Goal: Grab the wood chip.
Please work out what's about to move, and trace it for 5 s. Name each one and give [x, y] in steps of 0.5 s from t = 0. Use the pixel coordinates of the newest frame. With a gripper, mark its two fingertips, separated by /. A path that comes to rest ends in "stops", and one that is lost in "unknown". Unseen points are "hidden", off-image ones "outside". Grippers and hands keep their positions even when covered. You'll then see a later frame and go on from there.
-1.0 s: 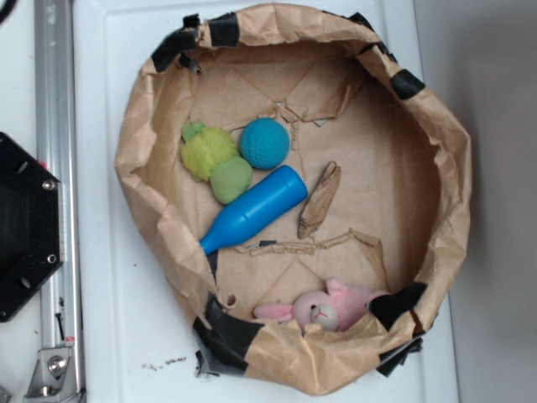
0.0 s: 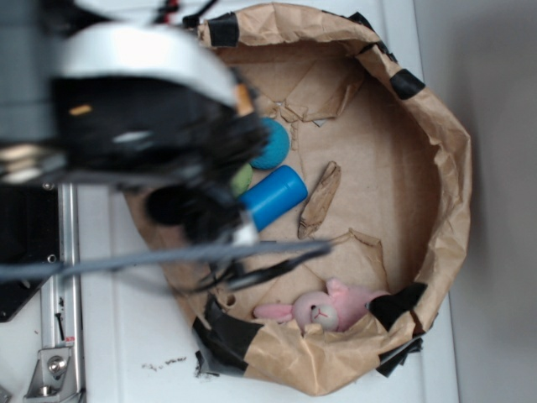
brown wood chip: [320, 200] hidden [320, 200] [304, 201] [288, 203] [288, 203] [288, 203] [288, 203] [288, 203] [295, 210] [300, 212]
blue plastic bottle: [254, 209] [254, 209] [254, 209] [248, 215] [244, 224] [244, 228] [244, 228] [244, 228] [244, 228] [248, 235] [247, 236]
teal ball: [264, 143] hidden [281, 139] [279, 143] [278, 143] hidden hidden hidden hidden hidden hidden
green plush toy: [216, 162] [216, 162] [216, 162] [209, 167] [202, 172] stops
robot's right gripper: [190, 88]/[231, 183] [280, 107]/[332, 171] [317, 124]/[355, 181] [322, 131]/[340, 161] [328, 139]/[338, 156] [321, 118]/[341, 148] [292, 135]/[324, 200] [273, 135]/[303, 204] [277, 140]/[309, 208] [307, 179]/[341, 242] [313, 190]/[338, 236]

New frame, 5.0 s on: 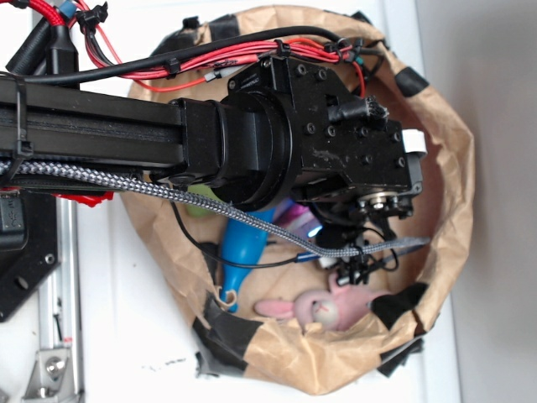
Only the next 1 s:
brown wood chip: [300, 212] [286, 209] [295, 201]
blue plastic bottle: [247, 236] [232, 229] [234, 231]
robot's right gripper: [313, 190]/[338, 236] [283, 180]/[296, 211] [317, 160]/[326, 196]

